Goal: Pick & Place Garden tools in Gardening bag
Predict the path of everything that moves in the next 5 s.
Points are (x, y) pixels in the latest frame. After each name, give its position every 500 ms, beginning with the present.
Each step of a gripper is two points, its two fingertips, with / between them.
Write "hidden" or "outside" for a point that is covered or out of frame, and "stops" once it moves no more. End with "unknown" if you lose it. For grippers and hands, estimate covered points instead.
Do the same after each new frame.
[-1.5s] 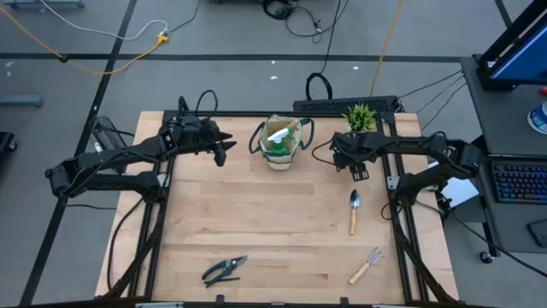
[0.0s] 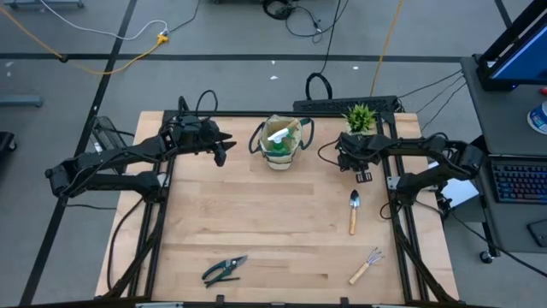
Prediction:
small wooden-handled rake: hidden hidden hidden hidden (324, 163) (309, 158) (303, 154) (300, 154) (289, 152) (278, 151) (272, 153)
robot's left gripper: (233, 136)/(236, 143) (233, 136)/(236, 143) (233, 135)/(237, 141) (234, 137)/(238, 143) (236, 138)/(239, 144) (242, 142)/(244, 149) (247, 143)/(249, 151) (248, 147)/(249, 155) (248, 143)/(249, 151) (249, 140)/(250, 149) (264, 144)/(266, 156)
robot's right gripper: (356, 163)/(355, 158) (353, 161)/(353, 158) (339, 161)/(339, 159) (320, 158)/(320, 155) (316, 163)/(316, 161) (304, 151)/(303, 150) (302, 145)/(301, 143) (304, 151)/(302, 148) (288, 141)/(288, 138) (275, 145)/(274, 142) (271, 147)/(271, 144)

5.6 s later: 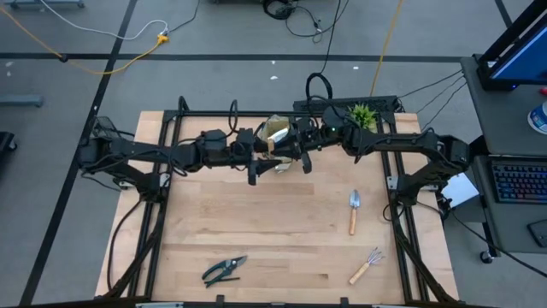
small wooden-handled rake: (273, 156) (273, 157) (274, 158) (273, 160) (271, 161) (268, 159) (259, 153) (239, 147) (219, 134) (206, 115) (219, 89)
robot's left gripper: (279, 148)/(281, 161) (280, 151)/(281, 160) (280, 156)/(281, 159) (279, 160)/(280, 163) (278, 160)/(278, 163) (276, 156)/(277, 159) (270, 144)/(271, 145) (244, 146)/(247, 146) (221, 144)/(225, 145) (206, 106)/(210, 108) (224, 76)/(227, 79)
robot's right gripper: (272, 150)/(271, 147) (272, 152)/(271, 149) (272, 152)/(271, 150) (273, 151)/(272, 146) (285, 139)/(284, 131) (310, 135)/(310, 133) (323, 143)/(323, 143) (330, 155)/(330, 155) (335, 157)/(335, 157) stops

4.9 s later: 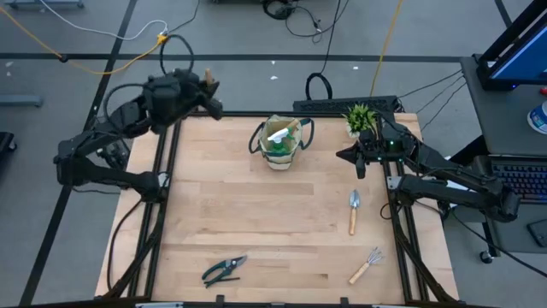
small wooden-handled rake: (209, 91) (246, 83) (269, 92) (281, 102) (284, 116) (279, 123) (277, 127) (281, 130) (284, 133) stops
robot's left gripper: (215, 80)/(218, 82) (253, 74)/(256, 77) (277, 83)/(278, 86) (287, 96)/(288, 98) (291, 111)/(292, 114) (285, 121)/(286, 123) (281, 124)/(283, 127) (280, 126)/(281, 128) (279, 120)/(283, 128) (272, 100)/(278, 109) (254, 106)/(261, 116)

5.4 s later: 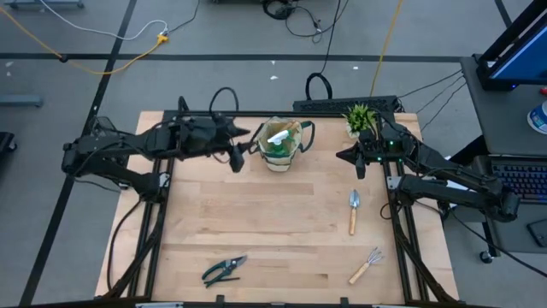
green pruning shears: (224, 269) (224, 269) (224, 269) (224, 269) (224, 269) (224, 269) (224, 269) (224, 269) (224, 269) (228, 267) (236, 260)
robot's left gripper: (251, 131)/(256, 141) (245, 169)/(250, 178) (232, 204)/(237, 212) (217, 233)/(224, 241) (210, 246)/(218, 254) (206, 247)/(213, 255) (207, 256)/(214, 265) (208, 263)/(215, 272) (207, 267)/(213, 276) (208, 269)/(210, 273) (210, 267)/(212, 270)
robot's right gripper: (336, 155)/(336, 155) (336, 155)/(336, 155) (336, 155)/(336, 155) (336, 155)/(336, 155) (341, 150)/(341, 150) (348, 152)/(348, 152) (348, 156)/(348, 156) stops

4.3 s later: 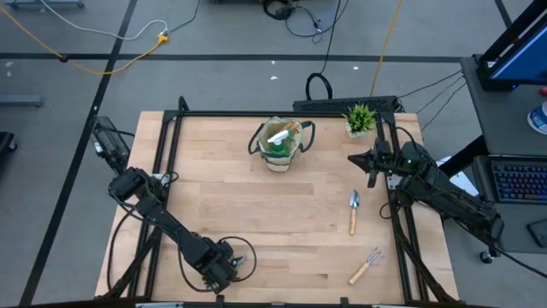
green pruning shears: (225, 269) (233, 263) (241, 256) (254, 246) (273, 234) (270, 222) (238, 214) (250, 203) (261, 193) (272, 182) (265, 167)
robot's left gripper: (206, 268)/(211, 277) (208, 269)/(210, 272) (218, 258)/(219, 261) (248, 244)/(248, 247) (273, 238)/(272, 241) (282, 226)/(280, 229) (258, 217)/(254, 220) (258, 218)/(253, 222) (284, 211)/(282, 215) (281, 177)/(281, 181) (263, 153)/(264, 157)

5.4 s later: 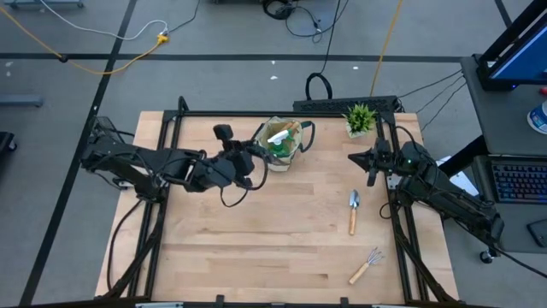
green pruning shears: (260, 154) (260, 136) (262, 128) (261, 114) (262, 110) (264, 112) (268, 118) (270, 123) (273, 127) (275, 133) (276, 136)
robot's left gripper: (256, 140)/(258, 143) (251, 122)/(252, 125) (250, 116)/(251, 119) (240, 105)/(240, 108) (246, 93)/(246, 96) (248, 87)/(247, 90) (257, 89)/(255, 91) (262, 92)/(260, 94) (262, 93)/(259, 95) (267, 102)/(265, 104) (270, 104)/(267, 105)

